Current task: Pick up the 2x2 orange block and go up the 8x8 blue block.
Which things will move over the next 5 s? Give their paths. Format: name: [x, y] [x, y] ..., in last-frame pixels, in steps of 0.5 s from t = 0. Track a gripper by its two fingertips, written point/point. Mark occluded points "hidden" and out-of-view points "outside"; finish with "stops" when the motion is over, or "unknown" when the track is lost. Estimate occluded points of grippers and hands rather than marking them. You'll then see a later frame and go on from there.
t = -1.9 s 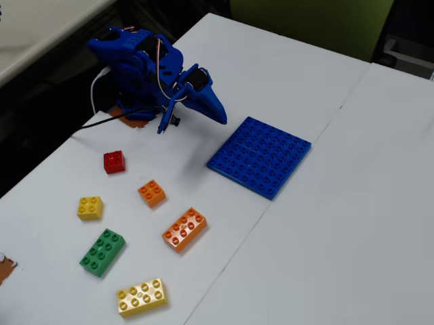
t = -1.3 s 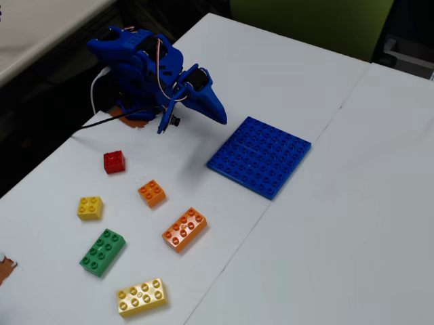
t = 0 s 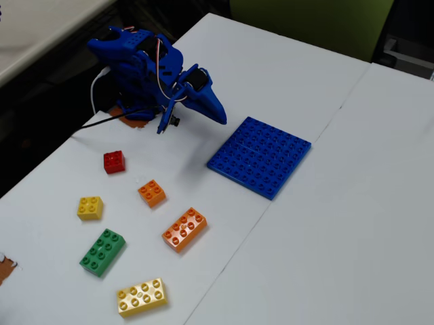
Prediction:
blue robot gripper: [224, 124]/[226, 122] [223, 124]/[226, 121] [223, 124]/[226, 121] [212, 132]/[216, 129] [173, 160]/[178, 156] [145, 178]/[159, 171] [143, 186]/[160, 177] [141, 195]/[161, 183] [141, 201]/[163, 187] [142, 200]/[160, 189] [145, 198]/[162, 187]

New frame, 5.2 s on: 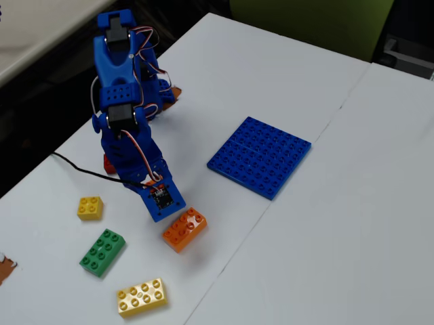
small orange 2x2 block: [155, 190] [178, 171] [209, 151] [239, 131] [253, 122] [256, 120] [259, 120] [257, 121] [257, 125] stops
blue robot gripper: [147, 196]/[163, 186] [170, 179]/[186, 167] [200, 160]/[215, 146] [231, 140]/[243, 125] [244, 131]/[257, 115] [247, 129]/[260, 113] [250, 130]/[264, 114] [249, 131]/[262, 115] [248, 134]/[262, 118] stops

